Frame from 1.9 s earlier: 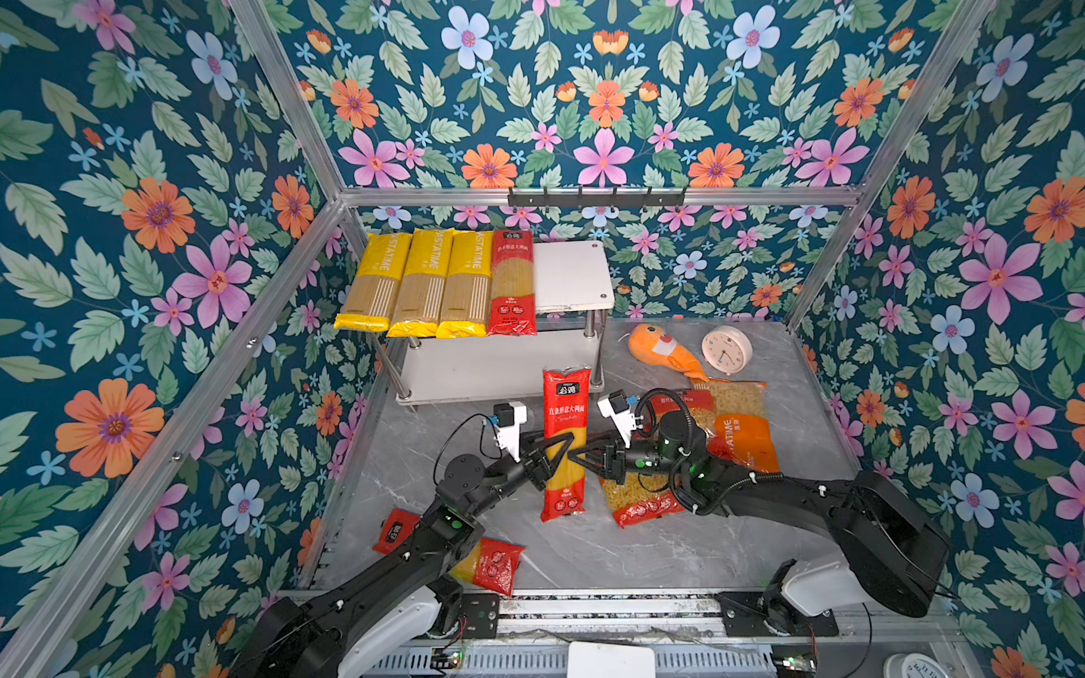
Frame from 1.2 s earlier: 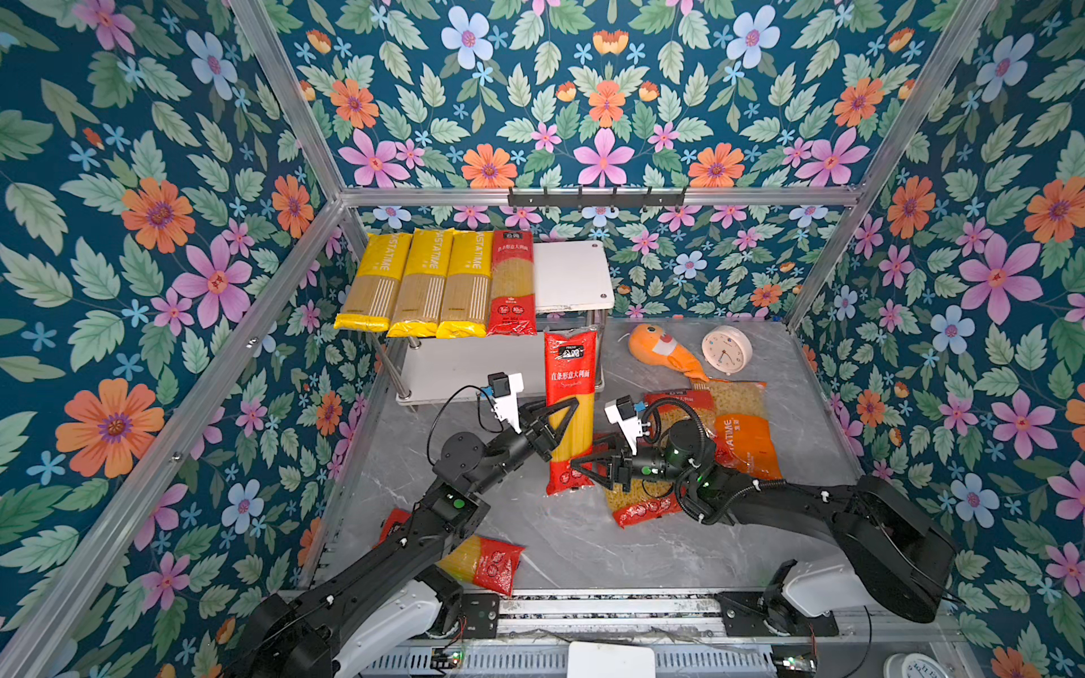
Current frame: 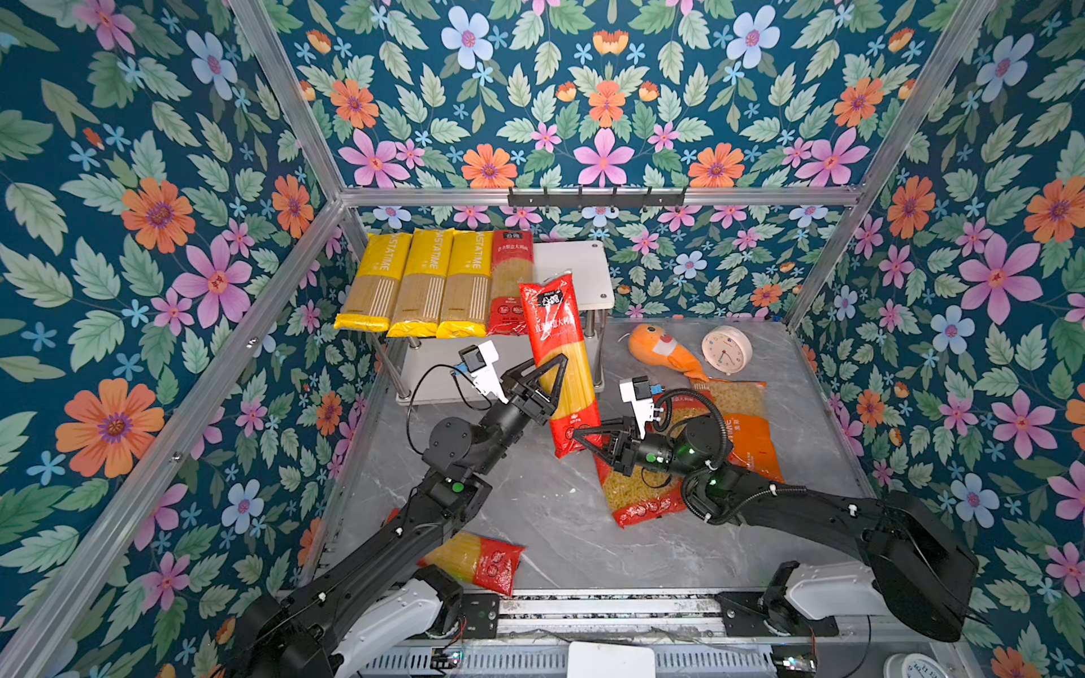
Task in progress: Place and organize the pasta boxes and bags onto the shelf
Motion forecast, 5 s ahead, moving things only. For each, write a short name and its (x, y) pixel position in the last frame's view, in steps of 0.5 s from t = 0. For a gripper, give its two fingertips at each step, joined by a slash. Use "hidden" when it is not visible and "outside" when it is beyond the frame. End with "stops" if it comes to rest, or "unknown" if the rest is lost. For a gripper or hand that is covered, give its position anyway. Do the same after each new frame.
red spaghetti bag: (561, 364) (583, 290) (556, 280) stops
red spaghetti bag: (449, 551) (449, 551) (449, 551) (449, 551) (449, 551) (449, 551) (449, 551) (449, 551) (449, 551) (453, 547) (481, 529)
robot's left gripper: (554, 353)/(566, 357) (532, 363)/(551, 367) (536, 402)/(558, 399) (539, 409)/(559, 405) (540, 411)/(560, 407) (540, 413)/(560, 408) (526, 417)/(549, 412) (476, 431)/(500, 416) (467, 432)/(490, 417) (473, 434)/(495, 419) (479, 433)/(500, 419)
robot's right gripper: (575, 431)/(576, 428) (586, 350)/(588, 350) (560, 316)/(563, 319) (554, 304)/(557, 308) (560, 308)/(564, 314) (554, 308)/(555, 311) (566, 320)/(573, 331) (558, 449)/(571, 453) (510, 532)/(524, 528) (508, 553)/(514, 551) (538, 510)/(539, 510)

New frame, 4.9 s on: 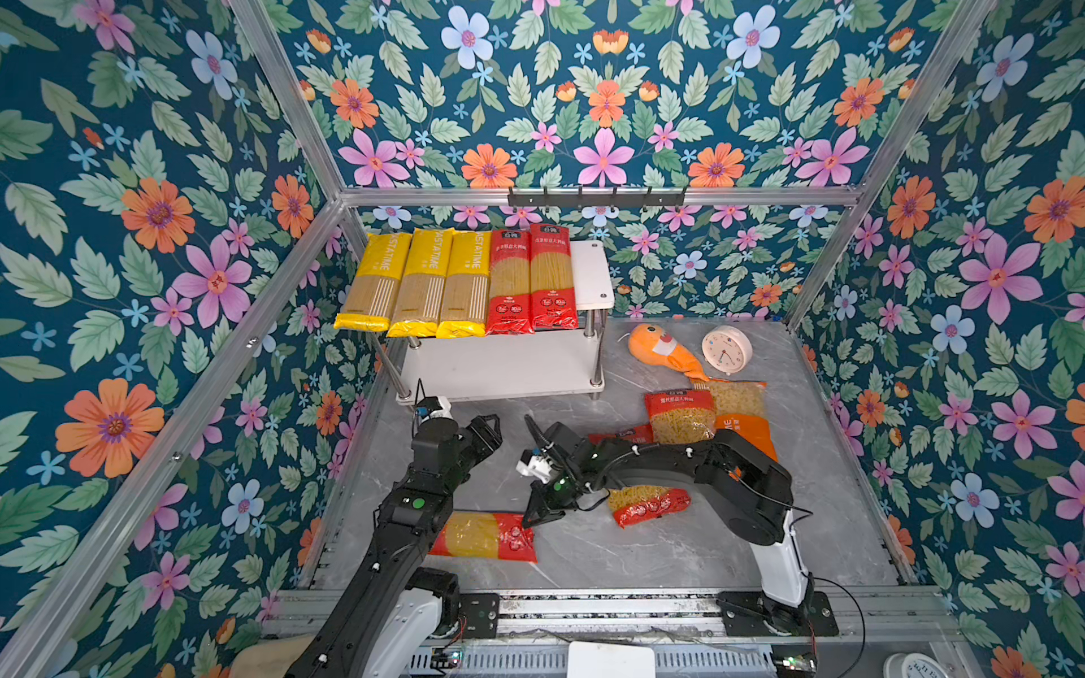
red spaghetti bag: (470, 534) (526, 507) (526, 507) (520, 512) (554, 478) (571, 464) (580, 451) (575, 425) (573, 429) (576, 431) (597, 422)
robot's left gripper: (477, 433)/(498, 418) (508, 445)/(529, 433) (504, 496)/(525, 484) (502, 479)/(527, 466) (518, 446)/(545, 437) (511, 440)/(533, 430) (526, 445)/(543, 437) (540, 433)/(556, 430) (555, 417)/(565, 418) (577, 419)/(584, 422) (606, 413)/(608, 415)
robot's right gripper: (525, 524)/(525, 524) (569, 519)/(576, 520) (546, 498)/(566, 497) (537, 507)/(541, 507) (563, 482)/(565, 482) (577, 468)/(578, 469) (585, 457)/(586, 458) (584, 439)/(584, 439) (581, 440)/(581, 440) (591, 452)/(591, 452) (611, 451)/(611, 450)

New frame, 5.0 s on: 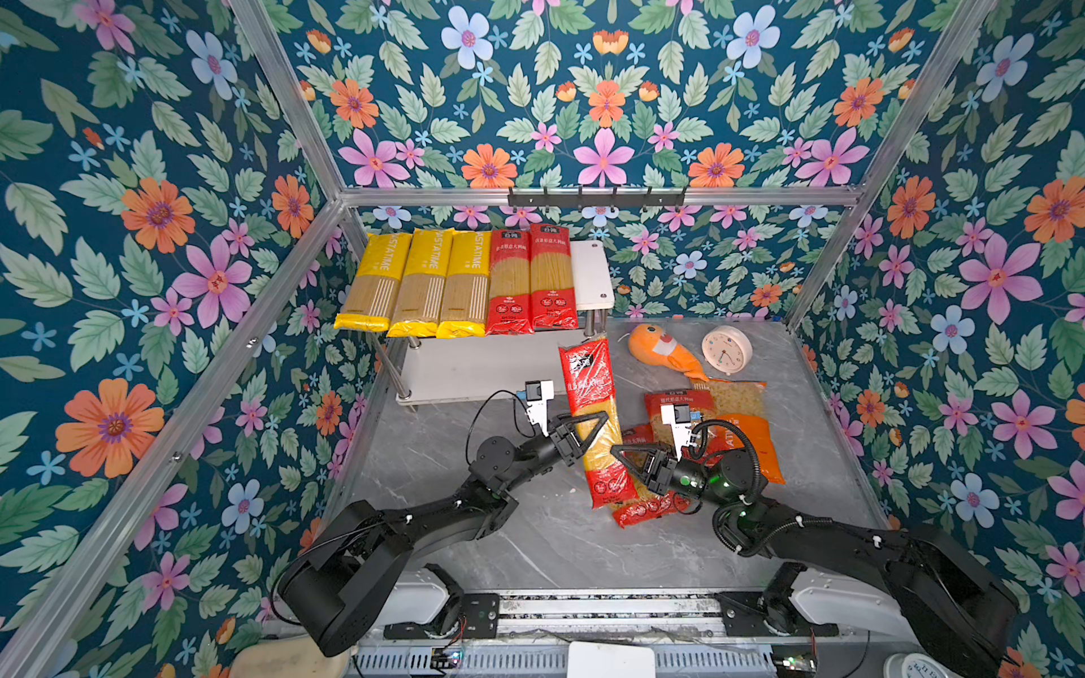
red spaghetti bag: (597, 422) (607, 412) (602, 381) (595, 375) (592, 327) (614, 268) (590, 275) stops
robot's left gripper: (606, 413)/(608, 415) (614, 404)/(618, 407) (609, 373)/(613, 376) (598, 365)/(604, 367) (579, 338)/(590, 341) (558, 372)/(571, 373) (538, 414)/(553, 412) (539, 416)/(554, 414) (541, 416)/(556, 414) (551, 420)/(567, 419) (575, 444)/(598, 443)
robot's right gripper: (611, 451)/(611, 450) (616, 455)/(620, 446) (605, 456)/(609, 447) (602, 442)/(603, 439) (598, 393)/(599, 391) (608, 314)/(610, 318) (586, 308)/(588, 312) (582, 306)/(584, 311) (590, 305)/(595, 317) (594, 310)/(601, 325) (633, 390)/(645, 402)

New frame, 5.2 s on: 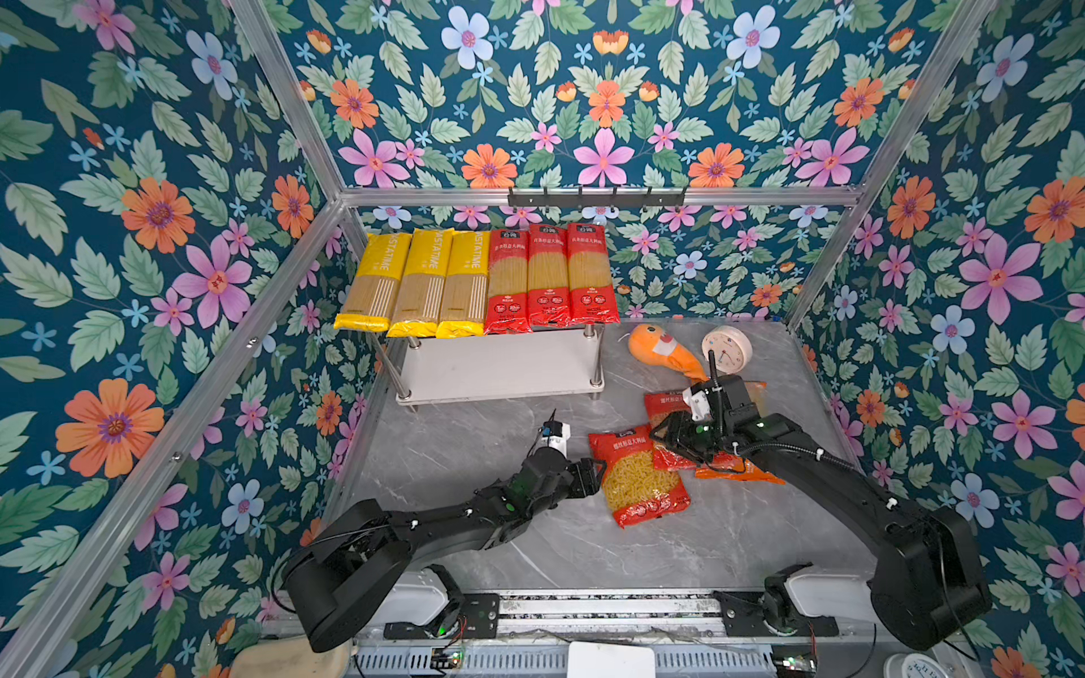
red short-pasta bag: (687, 429) (687, 429) (687, 428) (687, 428) (669, 442) (632, 466) (620, 468) (631, 467) (642, 466) stops
red macaroni bag: (637, 475) (637, 475) (637, 475) (637, 475) (631, 479) (611, 488) (597, 490) stops
robot's left gripper: (580, 466)/(604, 463) (580, 463)/(605, 459) (572, 465)/(597, 460) (570, 467)/(594, 462) (566, 463)/(590, 458) (530, 459)/(551, 447) (532, 459)/(554, 448) (573, 456)/(599, 451) (603, 442)/(628, 440) (621, 451)/(640, 450) (626, 451)/(633, 451)
robot's right gripper: (648, 436)/(664, 446) (672, 438)/(697, 443) (646, 433)/(670, 432) (664, 435)/(668, 434) (666, 434)/(668, 434) (587, 472)/(588, 472) (615, 453)/(629, 454) (669, 449)/(687, 460) (665, 458)/(684, 474) (658, 460)/(668, 470) (657, 461)/(661, 464)

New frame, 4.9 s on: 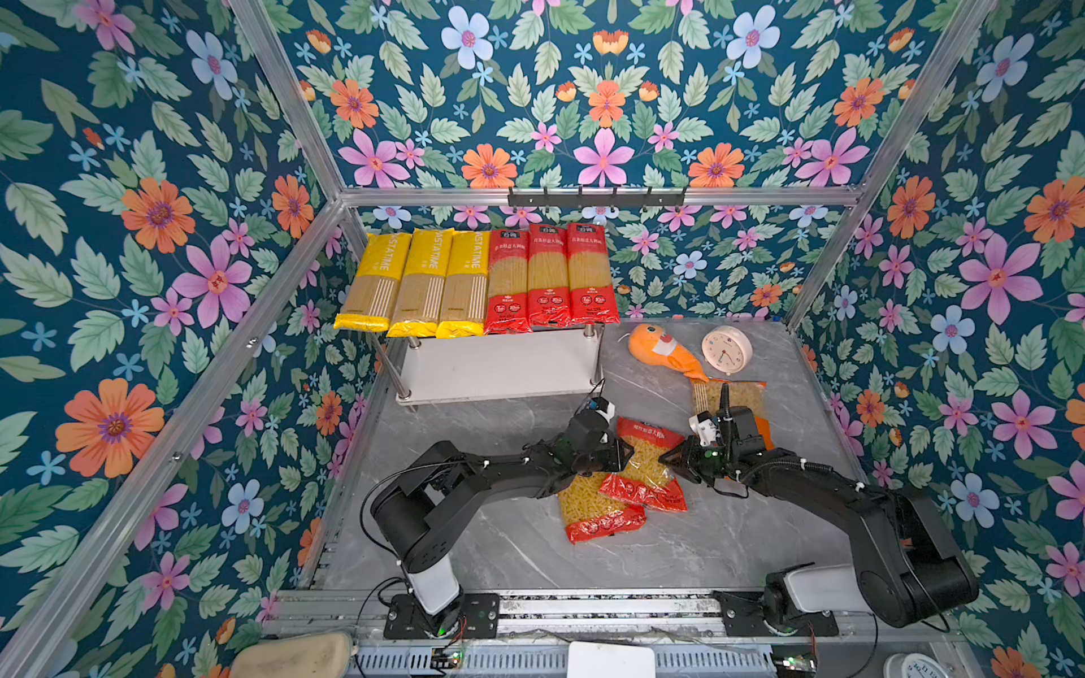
red short-pasta bag: (646, 464) (637, 463) (609, 449) (542, 461) (514, 449) (502, 414) (501, 396) (507, 393) (502, 380) (487, 373) (480, 380)
robot's left gripper: (625, 451)/(634, 451) (626, 448)/(626, 448) (600, 439)/(600, 439) (537, 458)/(538, 458) (499, 446)/(500, 446) (483, 404)/(484, 404) (463, 392)/(475, 387) (463, 430)/(486, 417) (460, 435)/(480, 420) (445, 438)/(464, 420) (453, 440)/(467, 419)
robot's right gripper: (658, 460)/(663, 465) (651, 460)/(653, 462) (623, 449)/(624, 449) (554, 456)/(555, 456) (527, 434)/(528, 434) (519, 394)/(519, 394) (520, 375)/(520, 375) (519, 372)/(520, 372) (517, 351)/(518, 352) (489, 353)/(493, 357) (501, 368)/(515, 377)

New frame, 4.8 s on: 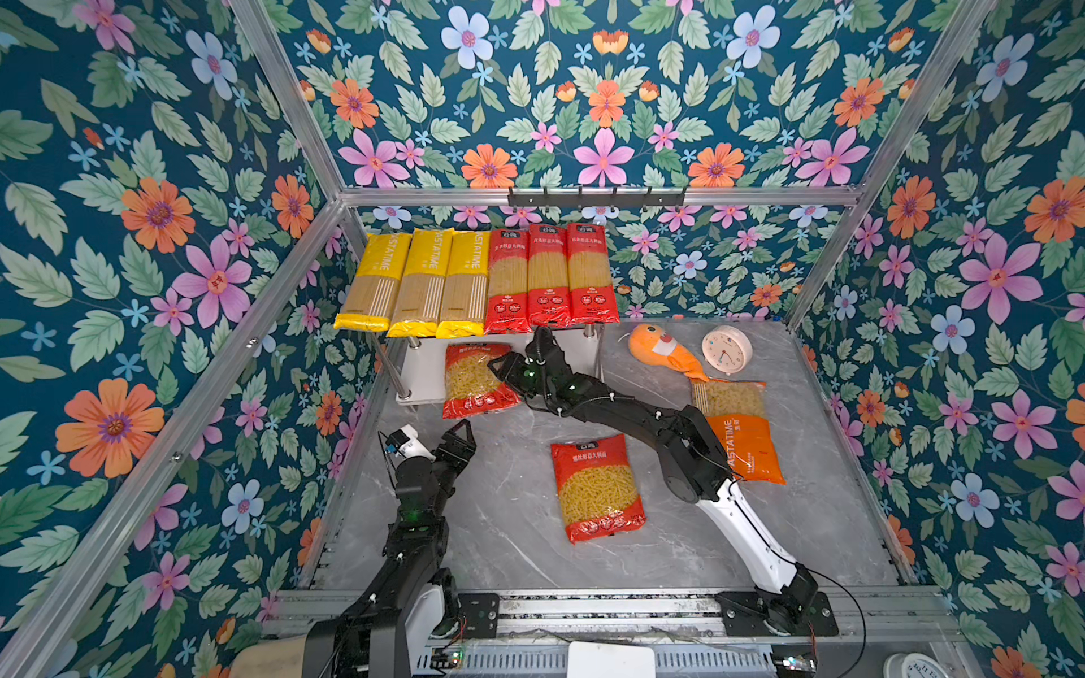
red short-pasta bag: (480, 380) (480, 380) (480, 380) (478, 371) (469, 364) (450, 364) stops
robot's left gripper: (450, 442)/(465, 422) (459, 431)/(468, 409) (480, 413)/(487, 394) (478, 397)/(479, 393) (467, 381)/(468, 379) (441, 394)/(442, 391) (442, 386)/(443, 383) (435, 403)/(441, 386) (475, 435)/(492, 420) (539, 476)/(562, 467) (544, 492)/(566, 483)
robot's right gripper: (490, 363)/(503, 373) (520, 395)/(535, 401) (554, 435)/(570, 440) (571, 453)/(587, 458) (572, 452)/(588, 458) (573, 452)/(588, 458) (574, 453)/(590, 460) (579, 449)/(595, 455) (627, 457)/(646, 464) (614, 472)/(632, 481) (609, 469)/(627, 479)

